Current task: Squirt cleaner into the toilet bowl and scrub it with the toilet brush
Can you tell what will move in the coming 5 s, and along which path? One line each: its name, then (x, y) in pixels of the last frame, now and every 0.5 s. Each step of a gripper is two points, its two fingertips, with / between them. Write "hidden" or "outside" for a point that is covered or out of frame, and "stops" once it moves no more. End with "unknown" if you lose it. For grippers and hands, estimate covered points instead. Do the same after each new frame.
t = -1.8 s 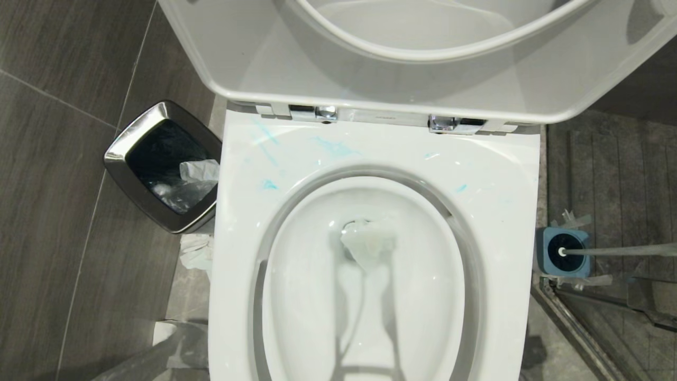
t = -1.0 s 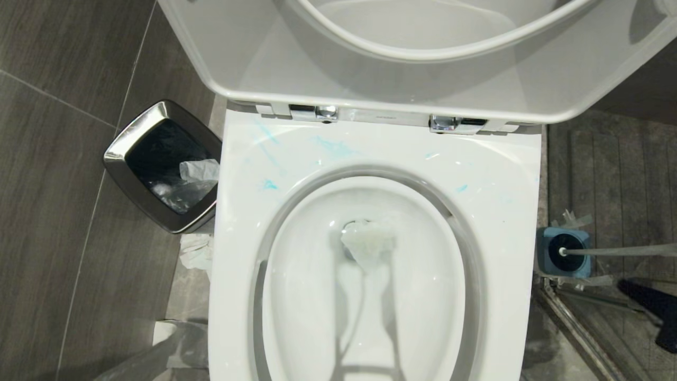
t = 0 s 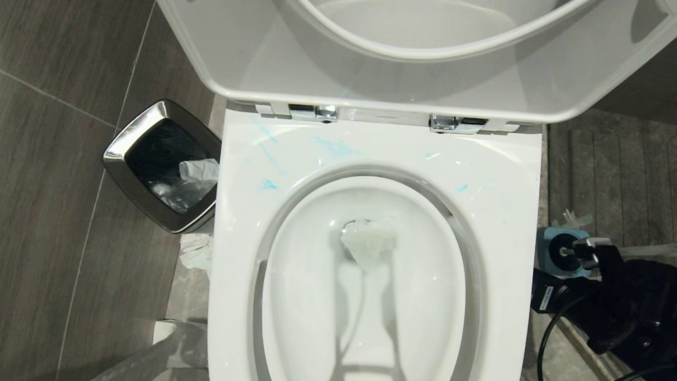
robot's right gripper: (526, 265)/(527, 265) (515, 270)/(516, 270) (509, 279)/(528, 279) (498, 276)/(536, 276) (489, 282)/(532, 282) (484, 277)/(529, 277) (485, 271)/(532, 266) (483, 245)/(532, 238) (479, 235)/(527, 226) (482, 226)/(532, 218) (474, 223)/(523, 212)

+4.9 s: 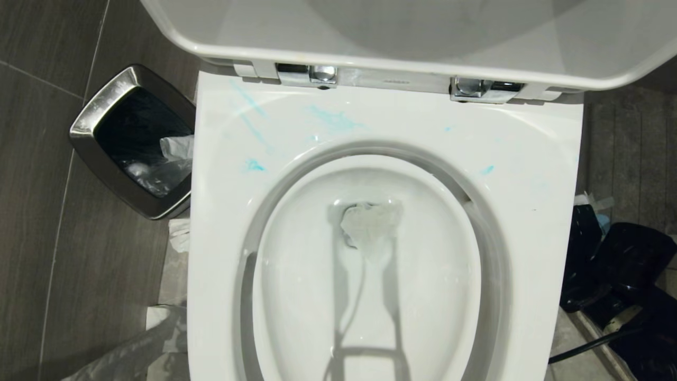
robot's right gripper: (476, 221)/(525, 211) (471, 230)/(520, 219) (468, 233)/(516, 223) (463, 220)/(508, 213) (458, 212)/(500, 200) (459, 204)/(501, 194) (458, 193)/(500, 184) (455, 185)/(496, 177) (437, 169)/(477, 160) (435, 156)/(477, 150) (431, 153)/(473, 144)

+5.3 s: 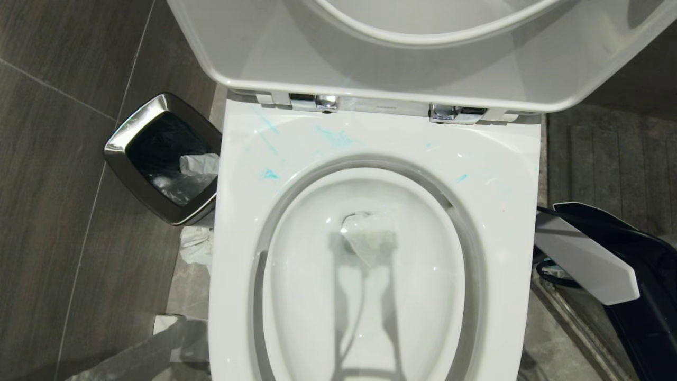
white cleaner bottle with orange cap: hidden hidden hidden hidden hidden hidden hidden hidden hidden (549, 132) (579, 132)
robot's right gripper: (430, 153)/(472, 144) (431, 144)/(474, 135) (430, 141)/(473, 132) (430, 139)/(474, 129) (436, 134)/(470, 126) (442, 131)/(463, 126) (452, 121)/(475, 118) (483, 89)/(509, 88) (499, 97)/(525, 95) (524, 99)/(554, 97) (537, 131)/(570, 128)

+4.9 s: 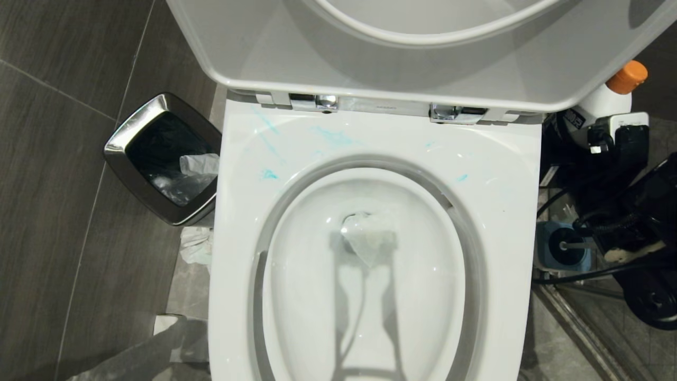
white cleaner bottle with orange cap: (574, 130) (610, 141) (633, 167) (656, 195) (664, 213) (662, 216) (661, 213) (662, 212) (665, 213) (666, 216) (668, 210)
robot's right gripper: (536, 125)/(569, 122) (572, 132)/(610, 128) (623, 144)/(663, 140) outside outside outside outside outside outside outside outside

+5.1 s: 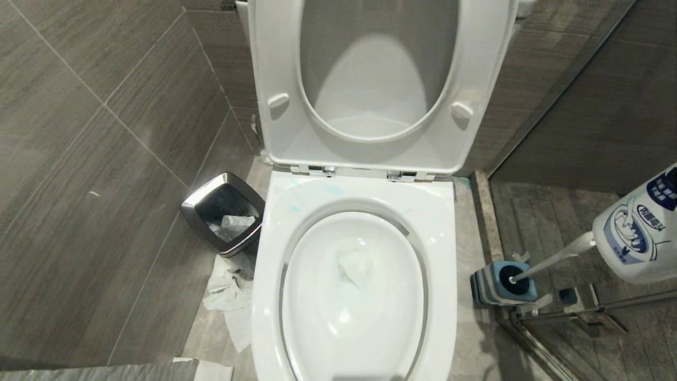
white cleaner bottle with orange cap: (669, 207) (671, 203) (637, 162) (589, 122) (541, 137) (517, 152) (495, 163) (481, 166) (480, 159) (487, 137) (495, 111)
robot's right gripper: outside outside (633, 137)/(675, 129) (550, 119)/(588, 110) (487, 150)/(520, 134) (477, 171)/(508, 147) (468, 176)/(494, 147) (465, 161)/(480, 128) (469, 160)/(474, 128) (471, 148)/(466, 118) (479, 116)/(468, 87)

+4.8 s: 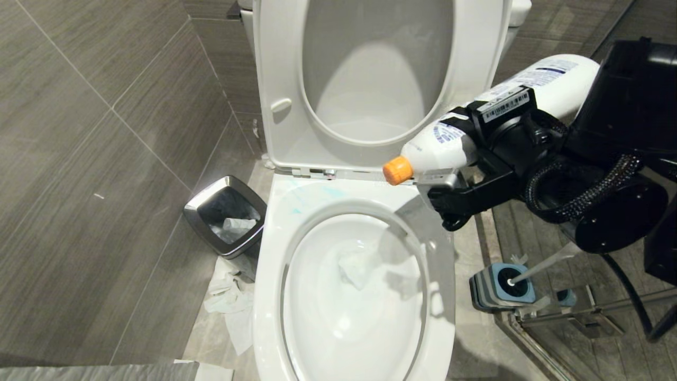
white cleaner bottle with orange cap: (496, 114) (492, 105) (493, 101) (493, 98) (494, 94) (488, 102) (486, 106) (488, 105) (490, 99) (490, 116) (482, 94)
robot's right gripper: (477, 123)/(469, 94) (469, 116)/(456, 88) (464, 108)/(449, 80) (466, 107)/(452, 77) (465, 109)/(448, 81) (459, 117)/(441, 91) (456, 120)/(439, 93) (458, 119)/(441, 92) (460, 111)/(445, 82) (471, 115)/(482, 77) (465, 100)/(496, 65)

